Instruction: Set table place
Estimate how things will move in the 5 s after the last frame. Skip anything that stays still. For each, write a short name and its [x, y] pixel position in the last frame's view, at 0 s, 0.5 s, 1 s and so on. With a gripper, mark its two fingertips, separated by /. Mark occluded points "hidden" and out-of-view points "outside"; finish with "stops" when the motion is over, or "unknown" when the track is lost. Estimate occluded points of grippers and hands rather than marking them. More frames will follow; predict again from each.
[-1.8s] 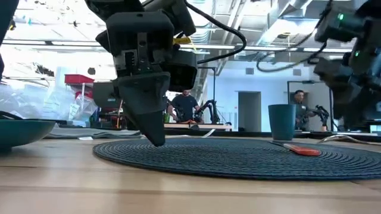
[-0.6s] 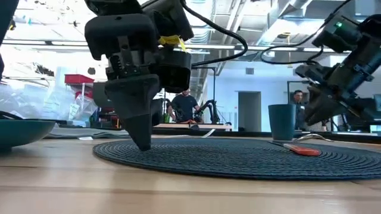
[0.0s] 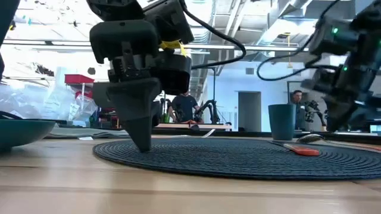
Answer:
orange-handled spoon: [341, 143] [341, 143] [341, 143] [341, 142] [348, 126] [355, 111] [345, 124] [335, 137] [333, 140] [333, 140] [335, 137]
left gripper: [145, 152]/[148, 148] [146, 152]/[149, 148] [147, 152]/[149, 147] [146, 152]/[149, 147] [148, 151]/[151, 147] [150, 150]/[152, 146] [152, 150]/[154, 146] [154, 150]/[156, 146] [154, 150]/[157, 146] [152, 150]/[155, 146] [151, 150]/[153, 146]
right gripper: [329, 131]/[332, 133] [318, 132]/[327, 137] [308, 133]/[322, 141] [307, 133]/[314, 136] [319, 110]/[324, 113] [330, 87]/[335, 90] [327, 105]/[333, 107] [323, 123]/[332, 124] [339, 126]/[345, 127] [349, 135]/[355, 135] [349, 144]/[355, 142]

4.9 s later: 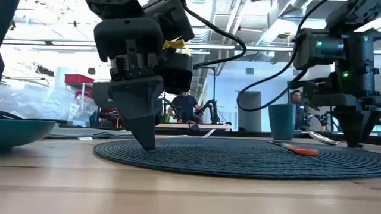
orange-handled spoon: [333, 140] [340, 124] [342, 113] [321, 138] [317, 143] [309, 144] stops
left gripper: [149, 151]/[152, 147] [157, 146]/[159, 142] [164, 141]/[166, 138] [168, 139]/[171, 136] [163, 142]/[165, 139] [160, 143]/[163, 140] [139, 117]/[142, 114] [111, 96]/[114, 95] [131, 109]/[133, 109] [129, 118]/[132, 117] [123, 118]/[131, 115]
right gripper: [351, 148]/[358, 146] [339, 126]/[344, 126] [325, 110]/[329, 112] [302, 133]/[307, 134] [301, 136]/[310, 137] [301, 135]/[313, 137] [274, 58]/[282, 62] [300, 33]/[304, 41] [299, 49]/[305, 54] [296, 56]/[303, 60] [296, 59]/[303, 63]

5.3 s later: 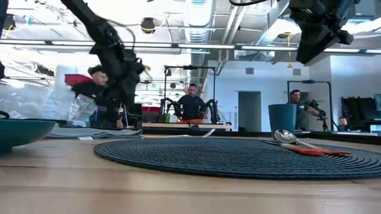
gray cloth napkin: [92, 133] [92, 133] [92, 133] [92, 133] [96, 131] [112, 116] [124, 96] [129, 85] [125, 88] [103, 115] [102, 120]
left gripper: [113, 116]/[129, 110] [124, 121]/[145, 121] [124, 129]/[137, 127] [124, 136]/[129, 134] [131, 128]/[134, 126] [138, 93]/[141, 92] [138, 57]/[141, 56] [139, 40]/[141, 38] [135, 44]/[138, 43] [114, 86]/[116, 85] [118, 100]/[121, 99]
right gripper: [296, 60]/[304, 64] [298, 61]/[305, 65] [298, 61]/[305, 65] [298, 61]/[305, 65] [297, 61]/[304, 65] [297, 61]/[304, 65] [297, 61]/[304, 65] [297, 61]/[304, 65] [297, 61]/[303, 65] [293, 62]/[300, 66] [288, 63]/[295, 66]

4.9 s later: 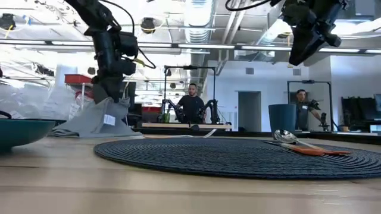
gray cloth napkin: [98, 121] [117, 117] [143, 77] [131, 92] [118, 106] [108, 119] [104, 125] [106, 128] stops
left gripper: [115, 103]/[118, 102] [129, 91]/[131, 90] [145, 32]/[147, 30] [137, 54]/[139, 52] [129, 75]/[131, 74] [124, 96]/[126, 95] [130, 115]/[133, 114] [141, 118]/[149, 113] [140, 109]/[150, 102] [138, 113]/[146, 108] [140, 122]/[147, 118]

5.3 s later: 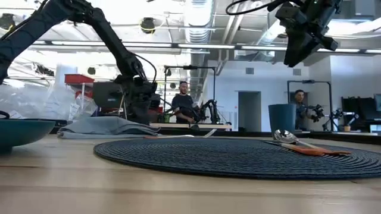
gray cloth napkin: [108, 128] [111, 128] [138, 94] [135, 94] [137, 82] [124, 73] [155, 61] [135, 78] [137, 83] [136, 89] [121, 94]
left gripper: [142, 127]/[148, 125] [142, 124]/[145, 123] [148, 59]/[150, 58] [144, 60]/[147, 59] [144, 49]/[147, 48] [131, 46]/[133, 44] [142, 45]/[144, 44] [139, 49]/[141, 48] [146, 51]/[148, 50] [143, 58]/[146, 57] [127, 64]/[130, 63]

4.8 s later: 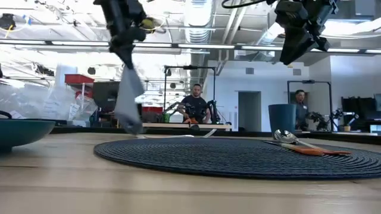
gray cloth napkin: [129, 100] [109, 84] [120, 80] [131, 75] [148, 65] [167, 46] [129, 76] [127, 90] [129, 54] [120, 73] [114, 93]
left gripper: [130, 70]/[133, 68] [123, 56]/[125, 55] [129, 52]/[131, 51] [135, 48]/[137, 46] [146, 35]/[149, 34] [158, 21]/[160, 20] [131, 50]/[134, 48] [135, 59]/[138, 57] [135, 15]/[138, 13] [129, 33]/[131, 32] [125, 55]/[127, 54]

